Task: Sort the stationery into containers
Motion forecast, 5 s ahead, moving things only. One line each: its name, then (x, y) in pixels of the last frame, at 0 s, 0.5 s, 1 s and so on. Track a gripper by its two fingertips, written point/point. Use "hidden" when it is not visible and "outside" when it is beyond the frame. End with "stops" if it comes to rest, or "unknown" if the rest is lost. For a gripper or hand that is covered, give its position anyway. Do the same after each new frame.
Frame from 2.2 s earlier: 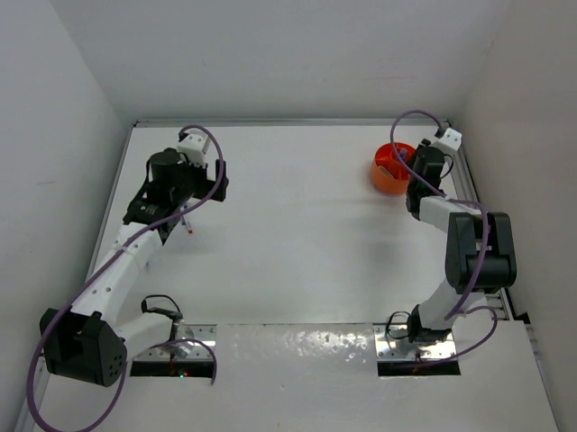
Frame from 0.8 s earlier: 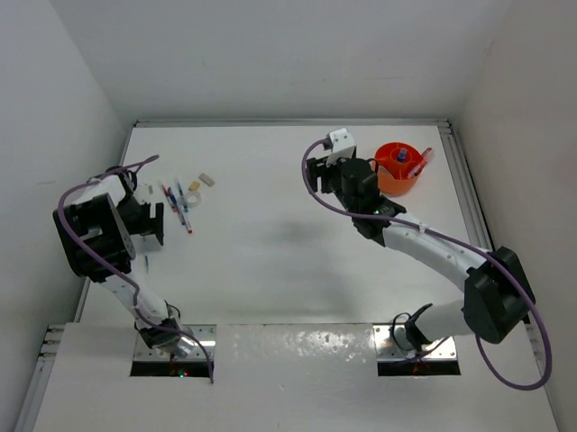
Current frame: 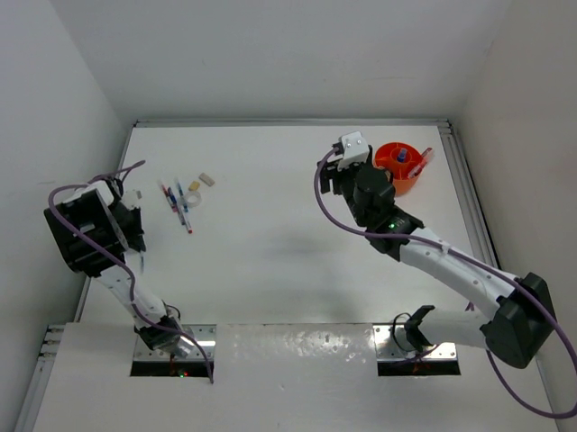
slim blue pen: (142, 253) (138, 204) (204, 181) (249, 167) (254, 168) (290, 153) hidden hidden hidden hidden hidden
robot's left gripper: (142, 250)/(144, 249) (125, 187)/(127, 186) (213, 159)/(214, 160) (251, 166)/(252, 168) (257, 170)/(258, 171) (244, 157)/(262, 178) (188, 185)/(221, 197) (179, 174)/(213, 182) (171, 175)/(205, 179) (157, 194)/(169, 190) (162, 192)/(168, 189)
robot's right gripper: (321, 164)/(347, 155) (315, 170)/(340, 159) (295, 159)/(314, 146) (251, 157)/(263, 147) (247, 156)/(251, 153) (261, 149)/(262, 148) (418, 130)/(420, 130) (430, 140)/(432, 141) (420, 146)/(429, 149) (400, 141)/(428, 147) (384, 140)/(413, 143)

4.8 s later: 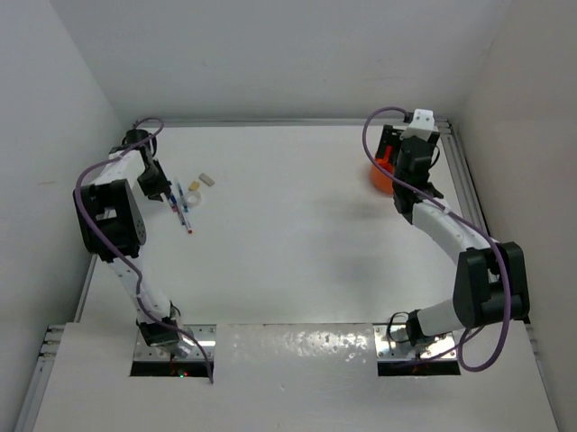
red pen: (169, 197) (169, 197) (169, 197) (168, 197) (165, 197) (167, 185) (187, 149) (228, 159) (243, 161) stops
robot's left gripper: (164, 199)/(168, 197) (165, 187)/(169, 185) (156, 177)/(164, 175) (159, 186)/(166, 184) (160, 191)/(162, 191) (151, 187)/(153, 186) (177, 135)/(179, 135) (234, 152)/(235, 153) (247, 153)/(248, 155) (249, 150)/(250, 152) (242, 145)/(259, 165)
robot's right gripper: (389, 138)/(418, 142) (376, 143)/(405, 145) (366, 147)/(394, 147) (366, 146)/(396, 145) (368, 146)/(398, 145) (358, 149)/(388, 145) (304, 156)/(328, 140) (275, 139)/(294, 129) (254, 147)/(273, 139) (246, 142)/(254, 139) (250, 140)/(252, 140)

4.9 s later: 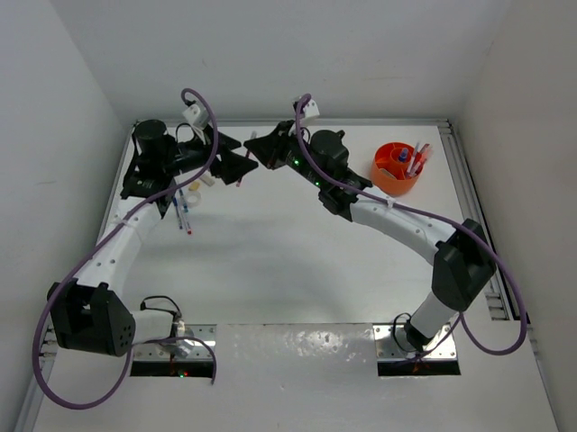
red pen: (246, 159) hidden hidden hidden hidden hidden hidden hidden hidden (417, 162) (417, 162)
dark blue pen: (176, 209) (176, 209) (176, 209) (176, 209) (176, 209) (176, 209) (176, 209) (171, 211) (162, 208) (196, 159) (241, 147)
robot's left gripper: (242, 144)/(258, 163) (202, 148)/(230, 158) (150, 174)/(183, 172) (147, 185)/(179, 180) (144, 212)/(174, 201) (158, 216)/(172, 210) (162, 213)/(176, 208) (165, 217)/(177, 213) (163, 215)/(165, 214) (179, 140)/(181, 141) (247, 159)/(249, 160)
robot's right gripper: (248, 141)/(250, 140) (366, 117)/(368, 117) (422, 130)/(424, 130) (430, 141)/(432, 142) (414, 150)/(430, 157) (400, 138)/(428, 144) (398, 140)/(427, 146) (398, 142)/(426, 148) (388, 141)/(417, 144) (318, 125)/(343, 118) (256, 147)/(273, 135)

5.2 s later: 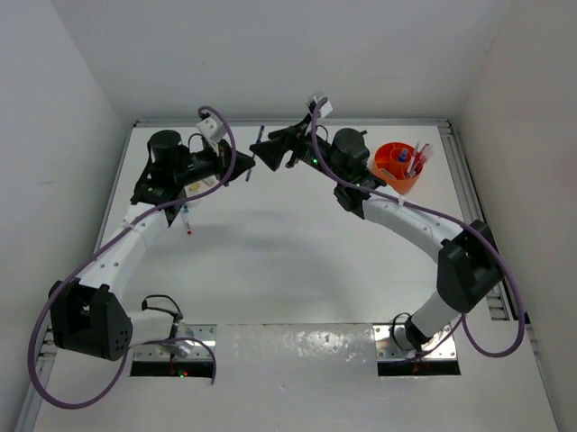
dark blue pen: (254, 154) (284, 148) (325, 146) (363, 152) (400, 158) (416, 160) (416, 160) hidden hidden (416, 160) (416, 160)
white pen with red tip: (184, 217) (184, 217) (184, 217) (184, 217) (184, 217) (184, 217) (184, 217) (184, 217) (182, 207) (178, 182) (201, 161)
robot's left gripper: (253, 160)/(255, 161) (247, 155)/(264, 172) (202, 173)/(233, 181) (189, 183)/(221, 187) (184, 183)/(217, 186) (181, 183)/(214, 185) (166, 197)/(194, 191) (172, 219)/(189, 215) (182, 224)/(186, 222) (174, 223)/(176, 222) (223, 159)/(226, 161)
robot's right gripper: (252, 145)/(268, 134) (256, 141)/(257, 141) (399, 122)/(402, 122) (430, 146)/(432, 147) (424, 146)/(426, 146) (411, 147)/(430, 152) (401, 133)/(426, 136) (361, 139)/(385, 137) (356, 149)/(380, 146) (347, 152)/(371, 147) (282, 150)/(299, 140)

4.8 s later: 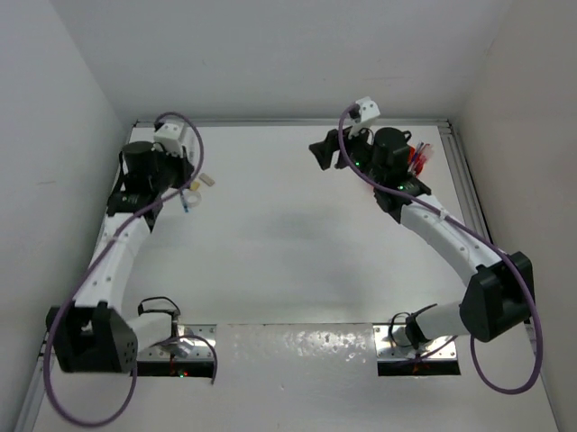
white pen with red tip: (190, 162) (219, 158) (247, 155) (346, 145) (420, 147) (421, 154) hidden hidden hidden hidden (410, 164)
robot's left gripper: (191, 166)/(194, 167) (247, 165)/(249, 166) (253, 165)/(255, 167) (223, 169)/(252, 183) (214, 175)/(244, 186) (211, 175)/(242, 185) (209, 175)/(240, 184) (208, 175)/(239, 184) (208, 175)/(239, 184) (184, 185)/(196, 184) (160, 192)/(180, 186)
robot's right gripper: (311, 145)/(332, 136) (249, 156)/(263, 144) (249, 145)/(250, 144) (352, 129)/(355, 129) (428, 145)/(431, 146) (426, 143)/(429, 144) (422, 147)/(425, 148) (412, 162)/(422, 165) (410, 151)/(431, 156) (383, 143)/(388, 142) (345, 157)/(351, 156)

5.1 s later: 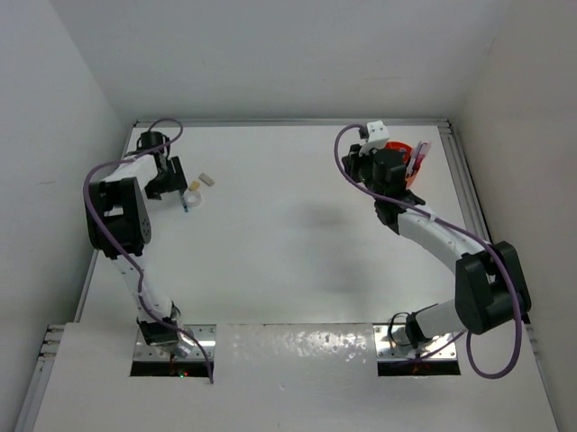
light blue pen: (181, 195) (172, 197) (163, 190) (185, 170) (231, 155) (243, 156) (352, 139) hidden hidden hidden hidden
robot's left gripper: (161, 197)/(181, 191) (163, 205)/(175, 201) (165, 206)/(167, 206) (172, 155)/(174, 156) (232, 170)/(233, 172) (240, 172)/(242, 173) (218, 179)/(244, 192) (206, 188)/(235, 198) (202, 188)/(232, 196) stops
robot's right gripper: (344, 158)/(350, 157) (342, 162)/(348, 161) (344, 162)/(350, 160) (310, 151)/(325, 144) (244, 152)/(258, 145) (242, 150)/(243, 149) (351, 126)/(353, 126) (412, 147)/(414, 147) (418, 146)/(419, 146) (415, 157)/(417, 158) (411, 160)/(419, 162)

